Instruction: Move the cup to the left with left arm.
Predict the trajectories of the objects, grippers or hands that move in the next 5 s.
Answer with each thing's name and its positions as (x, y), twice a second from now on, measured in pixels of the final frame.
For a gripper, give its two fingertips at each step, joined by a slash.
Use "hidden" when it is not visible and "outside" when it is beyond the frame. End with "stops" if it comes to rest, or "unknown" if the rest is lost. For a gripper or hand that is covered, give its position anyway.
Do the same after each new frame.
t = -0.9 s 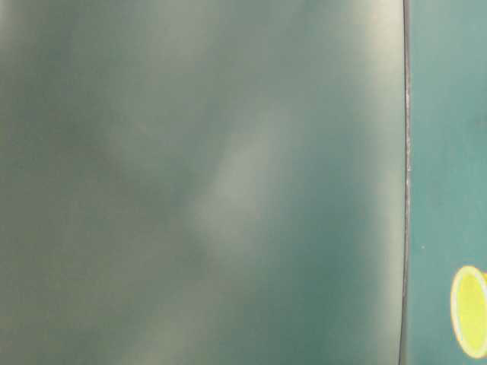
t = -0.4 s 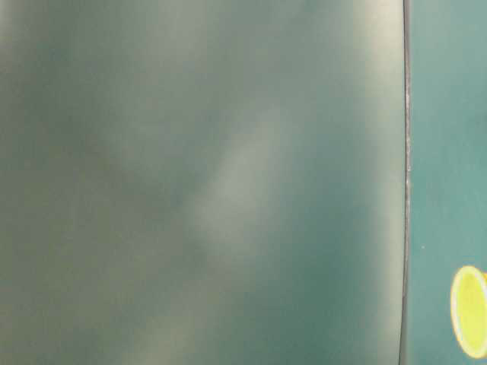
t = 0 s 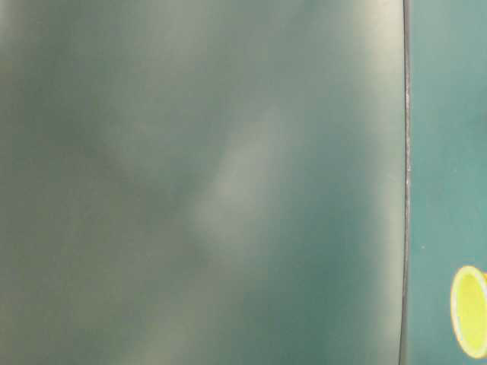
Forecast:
yellow cup: (473, 312) (473, 312) (473, 312) (473, 312) (474, 307) (474, 298) (470, 287) (465, 295) (457, 349) hidden hidden
black robot gripper: outside outside outside (458, 349)/(485, 363) (473, 322)/(485, 353) (480, 296)/(485, 331) (474, 283)/(485, 308) (465, 293)/(485, 318) outside outside outside

